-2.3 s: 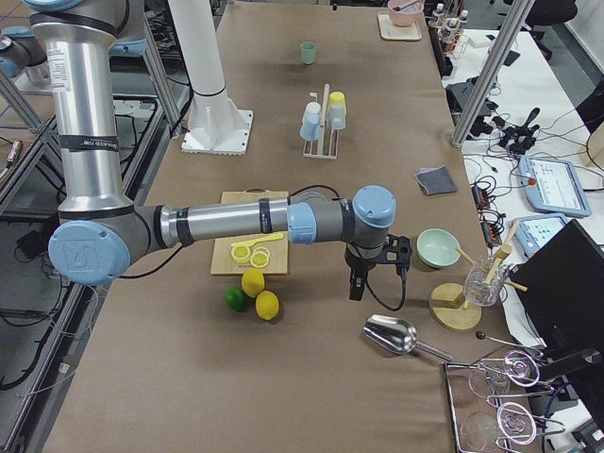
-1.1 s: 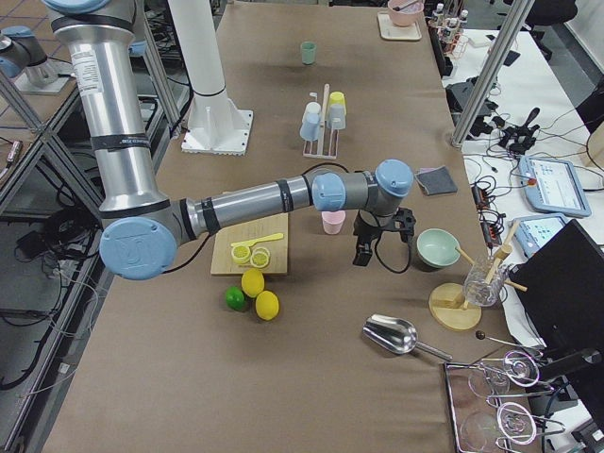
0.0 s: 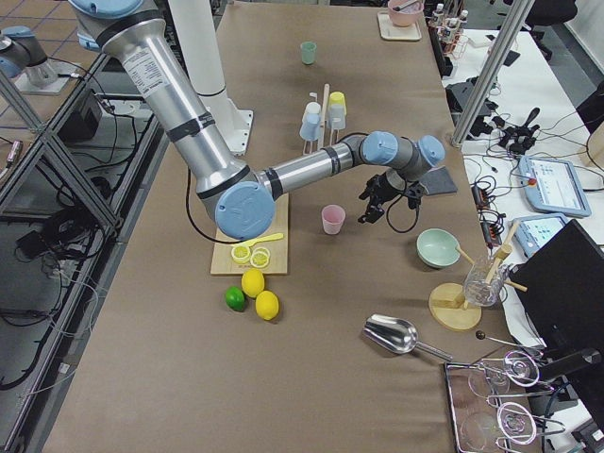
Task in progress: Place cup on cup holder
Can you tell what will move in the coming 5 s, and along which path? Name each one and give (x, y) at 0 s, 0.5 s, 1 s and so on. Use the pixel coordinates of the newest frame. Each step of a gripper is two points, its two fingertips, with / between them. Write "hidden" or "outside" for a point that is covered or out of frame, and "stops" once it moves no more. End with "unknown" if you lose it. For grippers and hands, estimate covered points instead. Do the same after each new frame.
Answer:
robot's left gripper: outside (364, 3)/(367, 15) (349, 25)/(352, 36) (333, 38)/(336, 48) (320, 39)/(322, 50) (315, 42)/(316, 53) (309, 45)/(310, 55) (306, 50)/(306, 57) (305, 54)/(305, 54) (305, 53)/(306, 56) (308, 47)/(310, 57)
robot's right gripper: (360, 200)/(360, 221) (356, 206)/(356, 228) (350, 214)/(350, 235) (346, 210)/(345, 230) (340, 210)/(339, 230) (338, 213)/(337, 234) (337, 217)/(336, 238) (337, 216)/(336, 236) (335, 217)/(334, 236) stops

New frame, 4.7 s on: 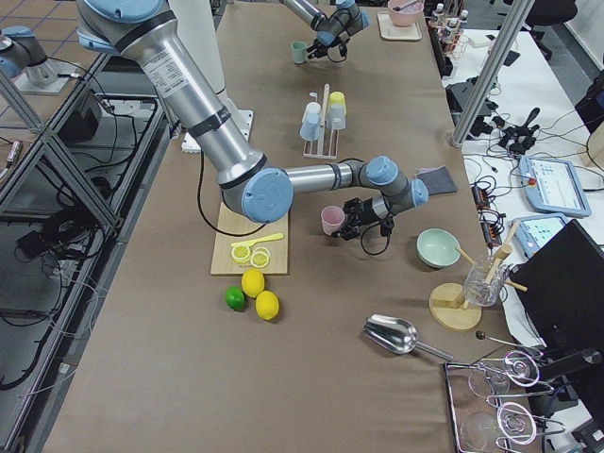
pink cup: (333, 220) (334, 217) (334, 215) (350, 200) (365, 184) (373, 169) (372, 153) (371, 140) (367, 133) (364, 126) (356, 117)
green cup: (298, 52) (298, 52) (298, 52) (298, 52) (297, 51) (307, 46) (328, 35) (350, 26) (372, 22) (394, 18) (388, 23)
robot's left gripper: (306, 50)/(307, 57) (308, 46)/(309, 57) (301, 48)/(303, 59) (295, 47)/(296, 58) (291, 52)/(292, 60) (294, 52)/(296, 59) (315, 42)/(318, 48) (348, 32)/(352, 36) (378, 26)/(382, 30) (404, 20)/(406, 21) (407, 23)/(404, 22)
robot's right gripper: (334, 217)/(332, 235) (332, 217)/(330, 233) (334, 213)/(332, 228) (351, 196)/(352, 213) (369, 178)/(373, 196) (371, 154)/(378, 171) (366, 137)/(377, 149) (365, 134)/(380, 137) (359, 131)/(376, 129) (353, 125)/(371, 120) (345, 111)/(362, 106)

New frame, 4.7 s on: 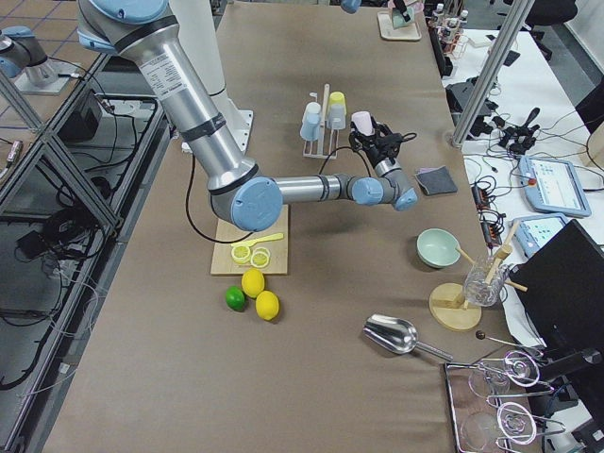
pink cup: (362, 124) (353, 114) (344, 104) (341, 102) (341, 102) (339, 108) (336, 122) (335, 128) stops
green cup: (401, 17) (382, 26) (363, 35) (338, 54) (323, 68) (318, 76) (317, 81) (314, 95) (313, 98) stops
robot's left gripper: (407, 20)/(408, 20) (404, 23)/(399, 22) (379, 29)/(370, 27) (349, 57)/(339, 57) (334, 65)/(325, 65) (330, 75)/(321, 76) (329, 81)/(320, 83) (329, 79)/(319, 81) (332, 71)/(319, 73) (362, 45)/(352, 52) (399, 18)/(396, 30)
robot's right gripper: (352, 122)/(369, 117) (342, 107)/(359, 102) (333, 102)/(349, 96) (332, 102)/(347, 96) (332, 102)/(348, 95) (331, 103)/(346, 96) (329, 104)/(347, 96) (328, 105)/(350, 96) (339, 100)/(361, 94) (361, 90)/(377, 96) (376, 88)/(377, 107)

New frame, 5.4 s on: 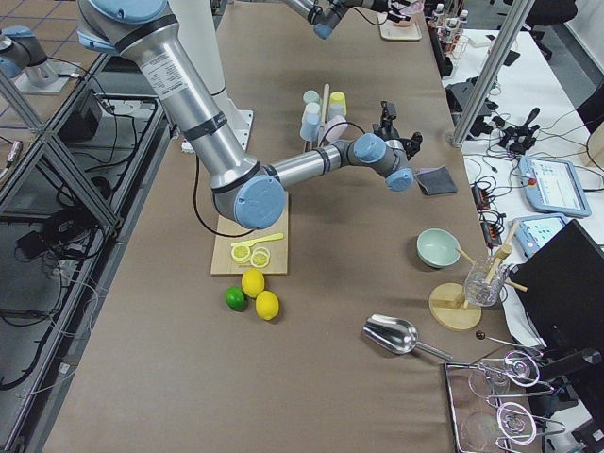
robot's left gripper: (409, 3)/(409, 18) outside/(404, 12) outside/(386, 7) outside/(362, 7) outside/(339, 6) outside/(324, 0) outside/(314, 1) outside/(312, 3) (320, 0)/(320, 7) (328, 2)/(329, 8) (333, 0)/(333, 7)
robot's right gripper: (383, 102)/(375, 123) (371, 121)/(355, 141) (343, 143)/(333, 165) (338, 180)/(343, 204) (345, 202)/(353, 227) (347, 237)/(356, 265) (350, 267)/(353, 297) (354, 278)/(354, 309) (356, 277)/(355, 308) (355, 281)/(352, 312) (355, 282)/(353, 314)

